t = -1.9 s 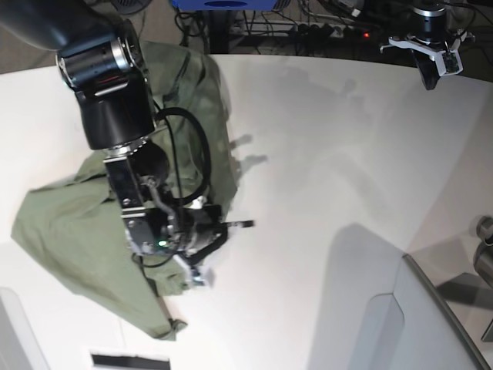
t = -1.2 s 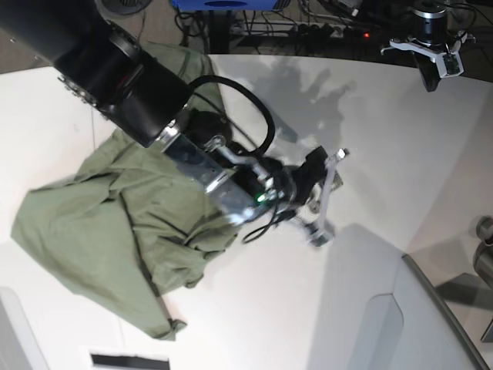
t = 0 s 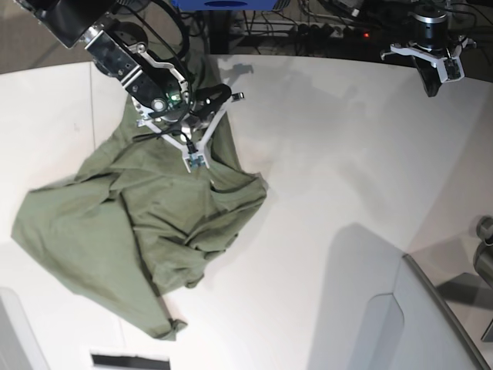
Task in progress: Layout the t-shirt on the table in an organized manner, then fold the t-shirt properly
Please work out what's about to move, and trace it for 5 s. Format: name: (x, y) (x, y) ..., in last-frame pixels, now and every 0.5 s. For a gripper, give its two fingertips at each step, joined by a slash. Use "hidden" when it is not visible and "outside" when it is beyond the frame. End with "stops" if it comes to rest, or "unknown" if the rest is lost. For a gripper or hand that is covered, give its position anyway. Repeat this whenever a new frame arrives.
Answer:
green t-shirt: (141, 198) (147, 193) (156, 185) (160, 179) (160, 179) (162, 180) (164, 182) (164, 182) (164, 182) (164, 182) (205, 185)
robot's left gripper: (434, 93)/(434, 93) (435, 93)/(434, 93) (434, 97)/(434, 97) (432, 91)/(432, 91) (432, 92)/(432, 92) (432, 91)/(431, 91) (428, 92)/(428, 92) (401, 153)/(395, 153) (355, 117)/(327, 123) (311, 106)/(277, 113) (294, 139)/(292, 139)
robot's right gripper: (210, 124)/(208, 124) (287, 110)/(285, 111) (298, 102)/(296, 103) (270, 192)/(250, 199) (216, 216)/(216, 216) (234, 239)/(233, 239) (235, 244)/(234, 244) (219, 172)/(218, 172) (162, 192)/(162, 192) (156, 181)/(156, 181) (152, 180)/(152, 180)

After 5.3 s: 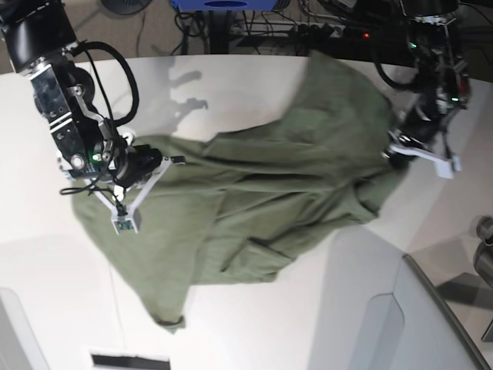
green t-shirt: (245, 189) (233, 194) (221, 198) (212, 202) (212, 202) (212, 202) (212, 202) (212, 202) (212, 201) (199, 194) (177, 184)
robot's left gripper: (405, 166)/(404, 167) (293, 241)/(291, 241) (130, 241)/(127, 240) (126, 244)/(106, 230) (230, 253)/(210, 250) (338, 170)/(338, 170) (364, 127)/(364, 127) (360, 128)/(360, 128) (360, 129)/(360, 129) (360, 131)/(360, 131) (363, 136)/(363, 136)
robot's right gripper: (153, 179)/(152, 179) (144, 170)/(143, 170) (105, 164)/(105, 164) (95, 157)/(95, 157) (95, 181)/(95, 181) (185, 221)/(163, 234) (187, 221)/(169, 247) (175, 221)/(174, 223) (129, 236)/(128, 237) (78, 177)/(77, 178) (63, 138)/(43, 151)

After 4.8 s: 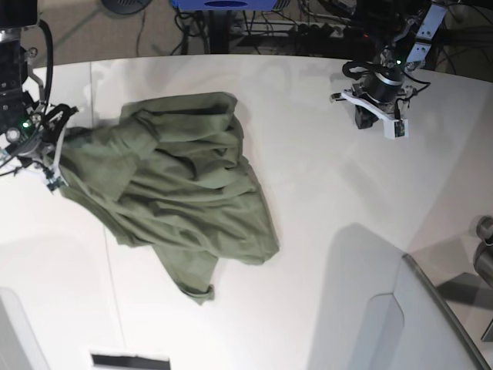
green t-shirt: (179, 184) (176, 183) (176, 183) (176, 183) (174, 187) (170, 191) (168, 193) (167, 193) (166, 194) (147, 202) (103, 215)
robot's left gripper: (363, 128)/(363, 128) (363, 135)/(363, 135) (364, 131)/(364, 131) (364, 129)/(364, 129) (364, 130)/(364, 130) (364, 128)/(364, 128) (364, 128)/(364, 128) (364, 129)/(364, 129) (364, 128)/(364, 128) (347, 134)/(347, 134) (346, 139)/(346, 139)
robot's right gripper: (52, 151)/(51, 152) (60, 179)/(33, 194) (109, 231)/(77, 250) (143, 225)/(118, 244) (142, 220)/(135, 224) (139, 233)/(124, 244) (117, 250)/(99, 256) (127, 250)/(110, 256) (128, 235)/(126, 235) (94, 279)/(92, 280) (13, 275)/(8, 274)

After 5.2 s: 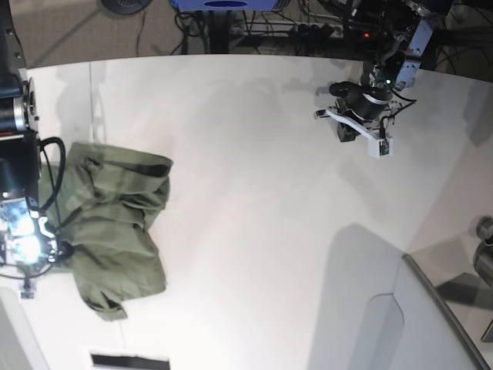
green t-shirt: (85, 220) (83, 221) (82, 222) (90, 222) (89, 210) (84, 210) (84, 210) (83, 210) (83, 210) (95, 212) (115, 208)
robot's left gripper: (346, 139)/(346, 139) (350, 147)/(350, 147) (352, 147)/(352, 147) (353, 147)/(352, 147) (352, 151)/(352, 151) (351, 147)/(351, 147) stops
robot's right gripper: (40, 263)/(10, 261) (143, 225)/(111, 237) (175, 198)/(145, 211) (172, 205)/(170, 206) (55, 231)/(53, 231) (38, 208)/(24, 201) (127, 182)/(111, 196) (166, 152)/(152, 169) (155, 158)/(148, 167) (209, 234)/(208, 235) (231, 302)/(229, 303)

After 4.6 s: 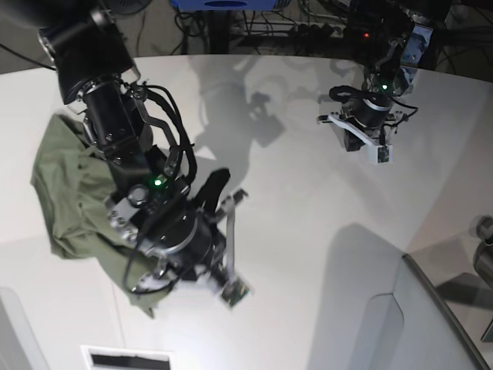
green t-shirt: (98, 213) (120, 207) (140, 199) (149, 189) (149, 189) (149, 188) (141, 193) (119, 197) (108, 181) (100, 177) (98, 176)
robot's left gripper: (352, 145)/(352, 145) (354, 148)/(353, 148) (364, 154)/(364, 154) (376, 167)/(376, 167) (371, 157)/(371, 157) (373, 142)/(373, 142) (372, 139)/(372, 139) (371, 140)/(371, 140) (371, 141)/(370, 141) (371, 140)/(371, 140) (373, 130)/(373, 130)
robot's right gripper: (222, 263)/(221, 264) (256, 302)/(254, 304) (287, 148)/(287, 149) (285, 94)/(273, 115) (197, 233)/(178, 247) (185, 251)/(166, 270) (136, 263)/(134, 264) (43, 241)/(41, 241) (30, 172)/(15, 171) (65, 241)/(47, 248) (53, 247)/(31, 250)

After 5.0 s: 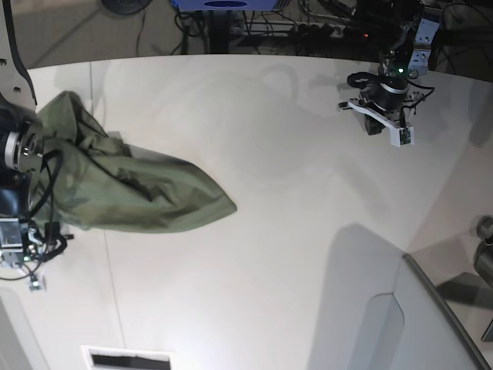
green t-shirt: (98, 176) (99, 177) (101, 182) (108, 199) (116, 199) (125, 198) (134, 196) (145, 184) (157, 172) (163, 163) (152, 167)
robot's left gripper: (373, 130)/(373, 130) (373, 130)/(373, 130) (373, 130)/(373, 130) (373, 130)/(373, 130) (373, 131)/(373, 131) (374, 132)/(374, 132) (374, 132)/(373, 132) (373, 135)/(373, 135) (372, 155)/(372, 155) (381, 159)/(381, 159) (377, 145)/(377, 145)
robot's right gripper: (53, 247)/(31, 250) (50, 224)/(49, 224) (64, 277)/(63, 277) (140, 310)/(139, 311) (249, 314)/(249, 315) (217, 307)/(203, 317) (248, 238)/(225, 262) (230, 177)/(230, 177) (250, 102)/(250, 102) (215, 166)/(215, 166) (160, 210)/(160, 210)

